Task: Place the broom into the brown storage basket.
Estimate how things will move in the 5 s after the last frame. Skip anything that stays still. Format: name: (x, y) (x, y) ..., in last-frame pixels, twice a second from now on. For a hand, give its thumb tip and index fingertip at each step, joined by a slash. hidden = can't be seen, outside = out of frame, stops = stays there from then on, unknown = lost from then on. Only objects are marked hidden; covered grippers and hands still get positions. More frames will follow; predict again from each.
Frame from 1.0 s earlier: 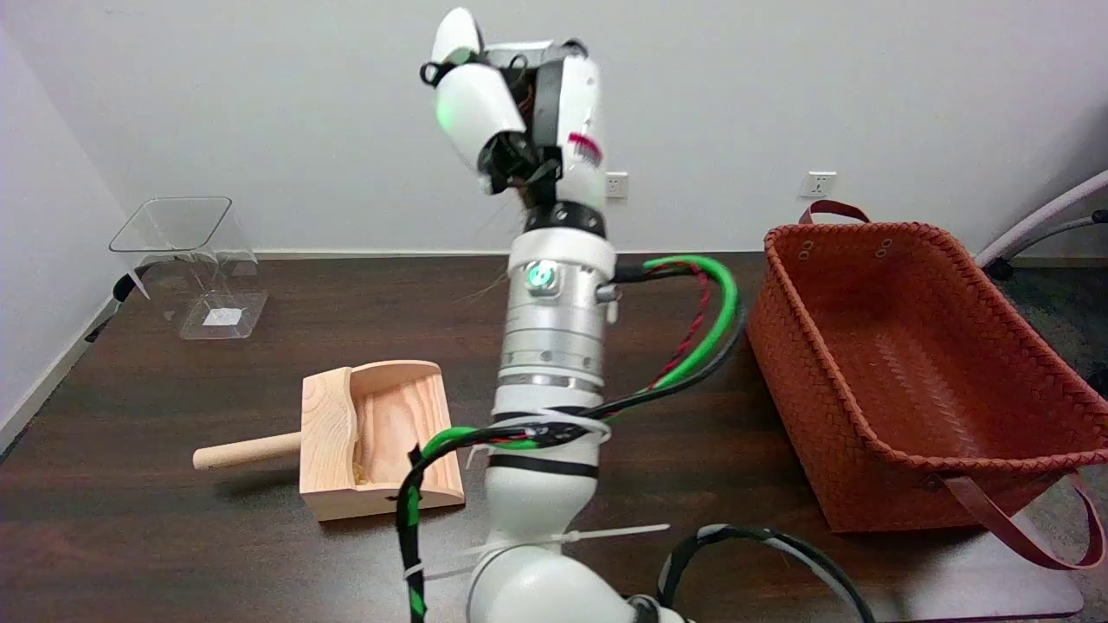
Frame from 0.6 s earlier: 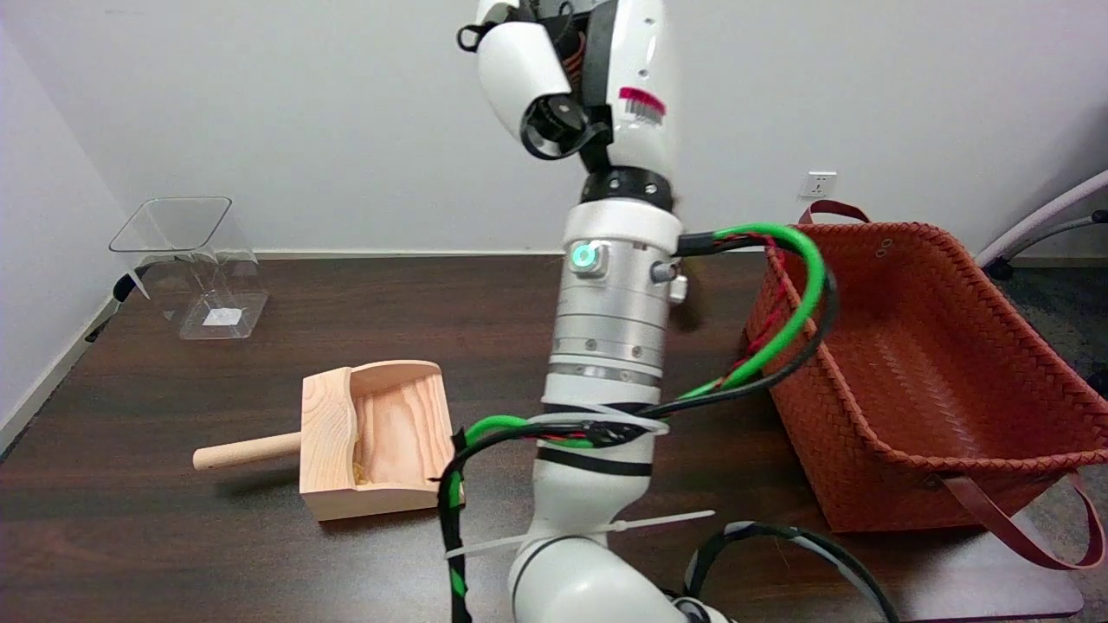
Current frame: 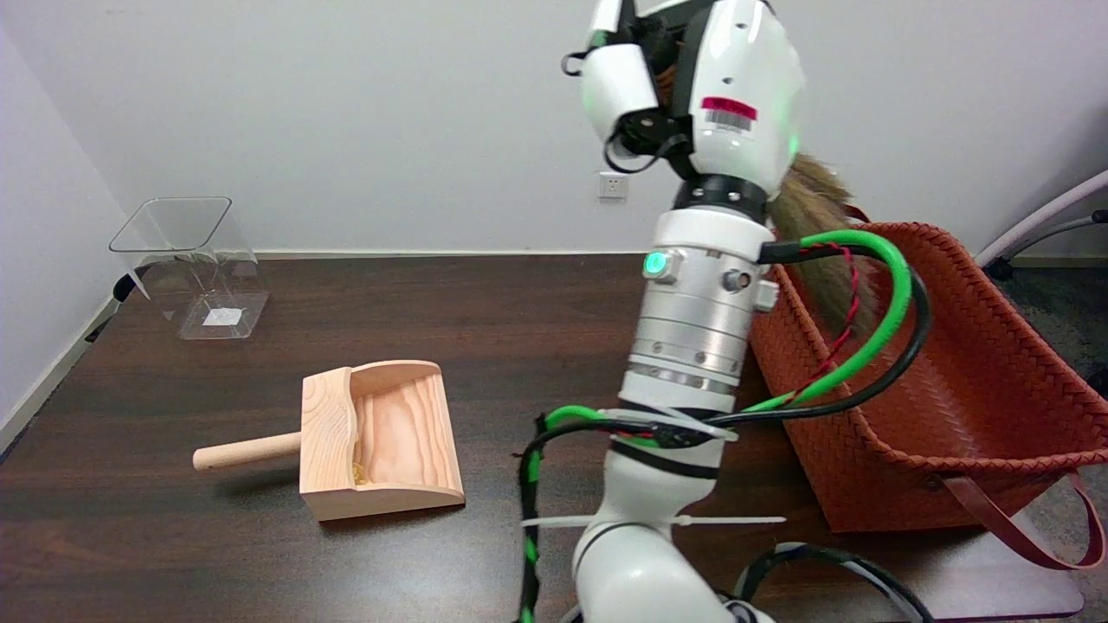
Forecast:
straw hand broom: (762, 178) (850, 196) (902, 218) (893, 246) (876, 286) (859, 324) (851, 345) (848, 353) stops
white five-fingered robot hand: (615, 2)/(627, 38) (725, 21)/(731, 71) (828, 29)/(831, 78) (851, 57)/(851, 102) (838, 102)/(838, 146) (821, 151)/(823, 190) (816, 180)/(820, 216) (804, 195)/(815, 220) (788, 201)/(807, 210) (772, 206)/(800, 199) (802, 206)/(828, 164)

